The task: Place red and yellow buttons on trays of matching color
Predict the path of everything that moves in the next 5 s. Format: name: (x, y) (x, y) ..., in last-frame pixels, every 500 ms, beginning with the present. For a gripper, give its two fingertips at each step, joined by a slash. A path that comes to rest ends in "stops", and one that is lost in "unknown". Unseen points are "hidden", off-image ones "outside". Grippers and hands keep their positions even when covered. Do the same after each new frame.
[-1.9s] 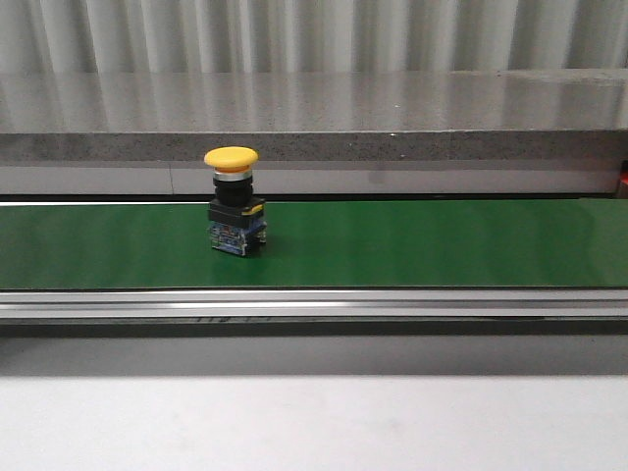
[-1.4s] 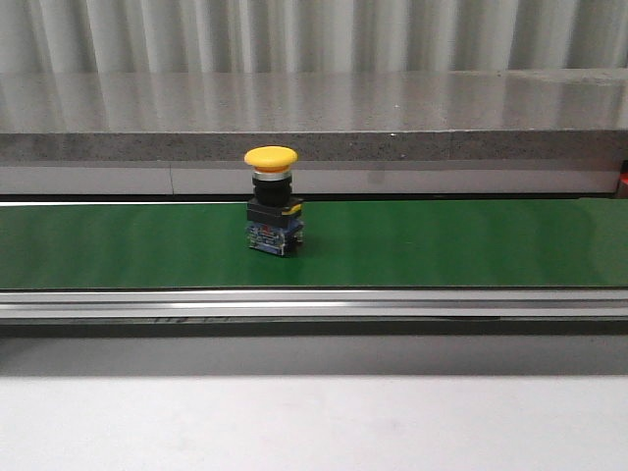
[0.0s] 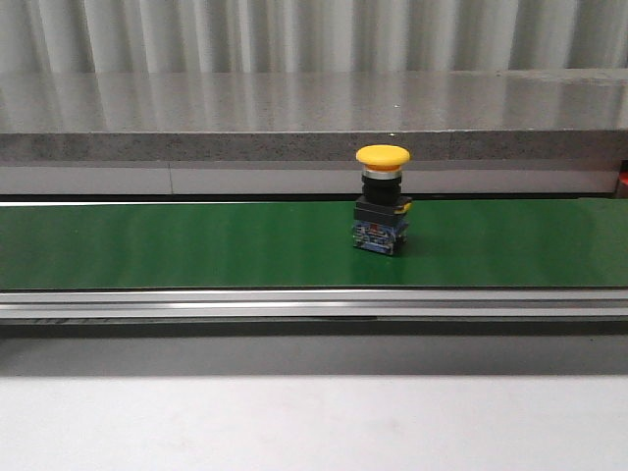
yellow push button: (382, 200) (420, 200) (460, 199) (501, 199) (542, 198) (571, 191) (591, 184) hidden hidden hidden hidden
robot's right gripper: outside outside outside outside (553, 146)/(619, 146) (543, 195)/(577, 194) (560, 155)/(597, 159) outside stops

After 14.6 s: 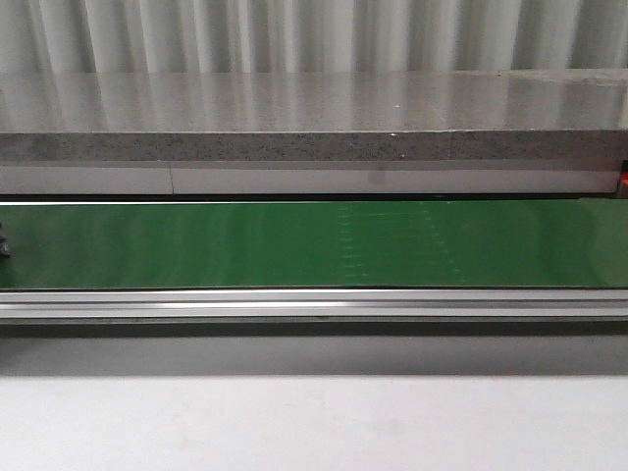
red push button: (0, 211) (3, 211) (42, 210) (85, 210) (128, 210) (168, 209) (207, 209) (249, 209) (292, 208) (334, 208) (374, 208)

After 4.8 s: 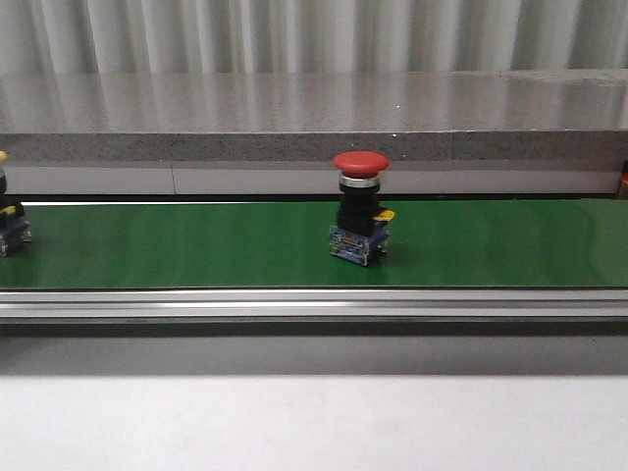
red push button: (360, 208) (398, 208) (438, 207) (478, 207) (524, 207) (568, 206) (610, 206) hidden hidden hidden hidden
yellow push button: (0, 203) (25, 202) (61, 202) (98, 202) (139, 201) (180, 201) (221, 201) (258, 201) (296, 200) (335, 199) (375, 199)
robot's right gripper: outside outside outside outside outside outside (583, 174)/outside (603, 153)/outside outside outside outside

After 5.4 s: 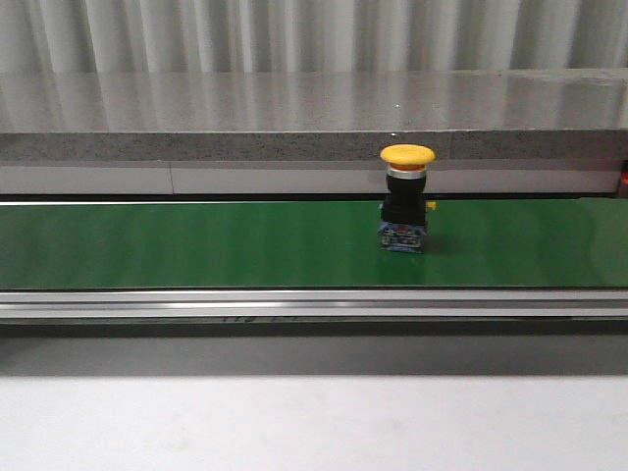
yellow push button: (405, 198) (444, 198) (478, 198) (519, 198) (560, 197) (601, 197) (626, 197) (626, 197) hidden hidden hidden

